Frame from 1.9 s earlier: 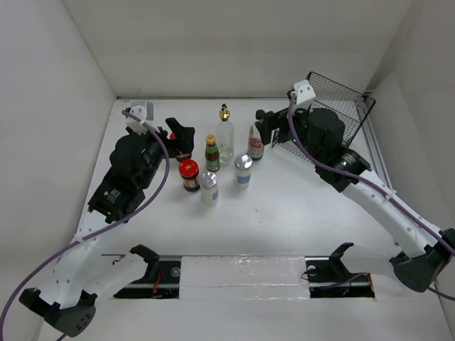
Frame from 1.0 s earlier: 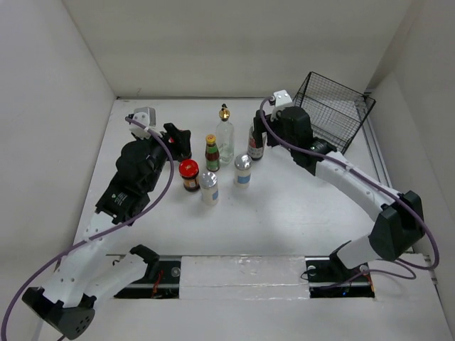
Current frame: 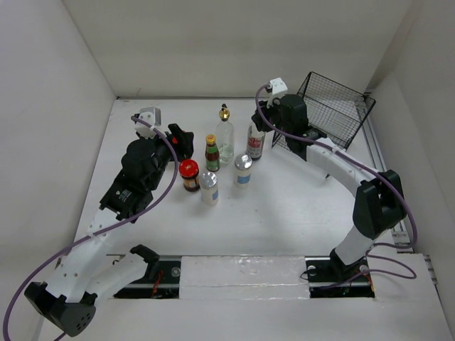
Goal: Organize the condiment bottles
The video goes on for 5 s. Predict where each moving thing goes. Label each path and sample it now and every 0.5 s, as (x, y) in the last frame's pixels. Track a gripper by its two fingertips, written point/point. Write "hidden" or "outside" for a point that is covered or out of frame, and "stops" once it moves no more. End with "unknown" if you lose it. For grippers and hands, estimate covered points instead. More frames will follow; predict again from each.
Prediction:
red-label bottle with black cap: (256, 137) (260, 108) (300, 65) (320, 61) (323, 68) (324, 76) (319, 92) (316, 102) stops
robot's right gripper: (252, 117)/(260, 114) (254, 93)/(262, 91) (308, 21)/(318, 21) (332, 15)/(342, 16) (332, 28)/(341, 29) (335, 35)/(344, 36) (323, 74)/(331, 75) (321, 71)/(334, 72) (328, 51)/(337, 51) (241, 110)/(251, 100) (222, 130)/(231, 117)

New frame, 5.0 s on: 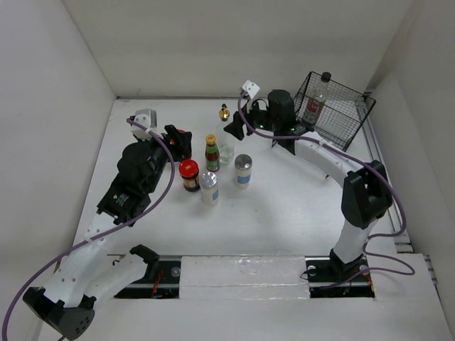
clear bottle with gold spout: (225, 139) (225, 137) (227, 129) (258, 103) (333, 77) (357, 77) (366, 80) (361, 91) (352, 105) (345, 115) (345, 115)
robot's right gripper: (224, 129)/(233, 117) (216, 120)/(225, 110) (217, 113)/(223, 107) (245, 73)/(253, 69) (337, 32)/(348, 32) (371, 39)/(382, 42) (385, 38)/(396, 42) (382, 43)/(393, 48) (359, 73)/(369, 77) (353, 81)/(367, 87) (329, 53)/(333, 53)

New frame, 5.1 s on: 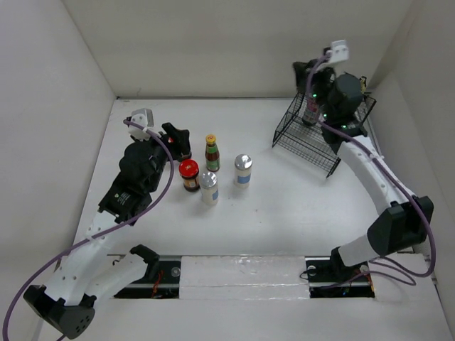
green-label sauce bottle with yellow cap: (212, 154) (212, 154) (212, 154) (217, 146) (251, 110) (290, 93) (311, 99) (312, 109) (309, 121) stops
robot's left gripper: (168, 134)/(186, 130) (158, 135)/(176, 128) (161, 135)/(179, 129) (163, 135)/(181, 129) (164, 135)/(182, 130) (166, 135)/(184, 130) (170, 136)/(189, 132) stops
robot's right gripper: (294, 63)/(295, 62) (211, 150)/(221, 136) (206, 150)/(215, 138) (205, 142)/(209, 136) (232, 100)/(238, 96) (299, 75)/(308, 74) (319, 77)/(328, 78) (312, 96)/(321, 97) (303, 101)/(319, 101) (285, 98)/(287, 98) (238, 164)/(258, 153)

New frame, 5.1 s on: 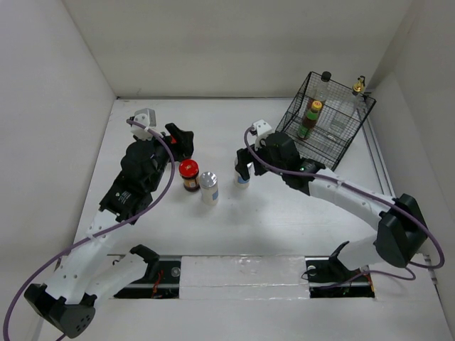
white shaker with silver lid: (242, 171) (246, 167) (276, 148) (334, 121) (340, 119) (331, 125) (329, 130) stops
robot's left gripper: (172, 135)/(191, 132) (172, 135)/(191, 132) (173, 136)/(192, 132) (173, 136)/(193, 132) (175, 136)/(194, 133) (175, 136)/(194, 133) (175, 136)/(195, 133) (161, 138)/(181, 130) (140, 141)/(159, 129) (131, 143)/(150, 129) (129, 143)/(148, 129)
robot's right gripper: (236, 167)/(256, 156) (239, 168)/(252, 162) (272, 134)/(289, 130) (331, 113)/(349, 117) (340, 111)/(356, 117) (329, 121)/(344, 126) (326, 112)/(349, 120) (260, 112)/(265, 111) (182, 157)/(196, 140) (182, 172)/(195, 155) (183, 180)/(193, 166)

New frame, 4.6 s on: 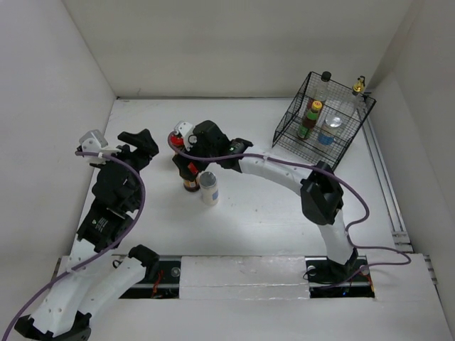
dark jar with red lid: (190, 175) (190, 175) (192, 173) (252, 128) (290, 110) (300, 117) (295, 125) (292, 130) hidden (292, 130) (292, 130)
robot's left gripper: (128, 143)/(147, 129) (129, 142)/(148, 129) (133, 141)/(153, 129) (136, 140)/(156, 128) (143, 139)/(164, 128) (147, 138)/(168, 128) stops
robot's right gripper: (181, 175)/(194, 157) (183, 179)/(193, 165) (185, 173)/(196, 160) (231, 117)/(247, 110) (290, 102)/(308, 102) (293, 110)/(311, 110) (289, 117)/(306, 117) (283, 123)/(302, 122) (274, 112)/(298, 110) (213, 174)/(229, 158) (201, 190)/(213, 175)

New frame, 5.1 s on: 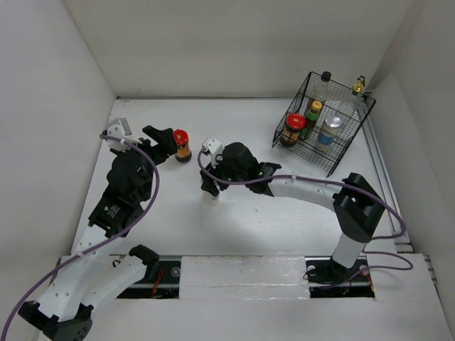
white shaker with silver lid: (210, 188) (274, 154) (319, 132) (317, 135) (312, 136) stops
orange-label jar with red lid: (181, 146) (181, 146) (181, 146) (181, 146) (181, 146) (181, 146) (181, 146) (181, 146) (182, 148) (218, 135) (301, 128)
robot's right gripper: (202, 187)/(211, 175) (253, 140)/(269, 134) (317, 121)/(335, 124) (310, 126)/(326, 129) (303, 123)/(325, 127) (271, 102)/(277, 101) (187, 155)/(200, 139) (174, 156)/(186, 141) (170, 147)/(180, 136) (202, 141)/(214, 129) (308, 110)/(329, 109)

